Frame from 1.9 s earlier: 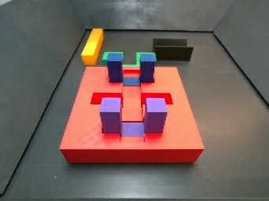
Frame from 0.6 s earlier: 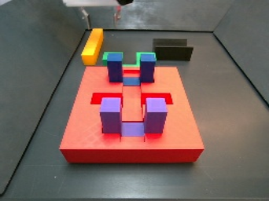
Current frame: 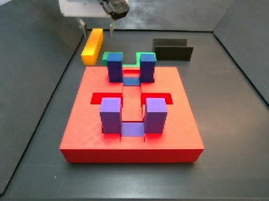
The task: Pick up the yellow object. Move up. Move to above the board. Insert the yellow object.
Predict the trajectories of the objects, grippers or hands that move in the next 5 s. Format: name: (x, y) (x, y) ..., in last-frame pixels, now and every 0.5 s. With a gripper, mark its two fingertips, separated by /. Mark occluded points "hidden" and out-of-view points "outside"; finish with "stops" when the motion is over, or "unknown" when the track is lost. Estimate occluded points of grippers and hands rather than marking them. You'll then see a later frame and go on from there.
yellow bar: (93, 46) (93, 46) (93, 46) (93, 46) (91, 45) (89, 45) (89, 46) (87, 32) (81, 1) hidden hidden
gripper: (110, 37)/(87, 37) (106, 41)/(82, 41) (105, 45)/(83, 44) (101, 47)/(87, 47) (98, 48)/(88, 48) (96, 46)/(85, 46) (97, 47)/(86, 47) (95, 33)/(84, 33) outside outside outside

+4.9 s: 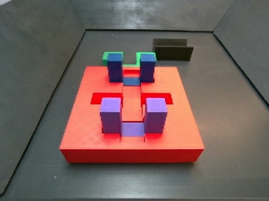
yellow bar: hidden hidden hidden (138, 0) (139, 4) (140, 22) (140, 47) (140, 64) (138, 68) (136, 70) (134, 73)
gripper: outside outside outside outside outside (155, 34)/(133, 33) (150, 52)/(129, 51) (147, 64)/(127, 63) (146, 66)/(126, 66) (144, 68)/(124, 68) (142, 70)/(122, 69)

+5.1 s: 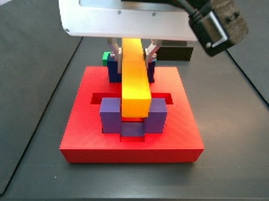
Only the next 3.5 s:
yellow bar: (134, 73) (135, 78) (136, 87) (136, 94) (135, 98) (135, 99) (133, 100) (133, 101)
gripper: (142, 70)/(122, 70) (143, 74)/(123, 74) (145, 84)/(126, 83) (142, 92)/(125, 91) (142, 96)/(124, 95) (142, 95)/(124, 94) (140, 96)/(123, 94) (140, 97)/(123, 96)

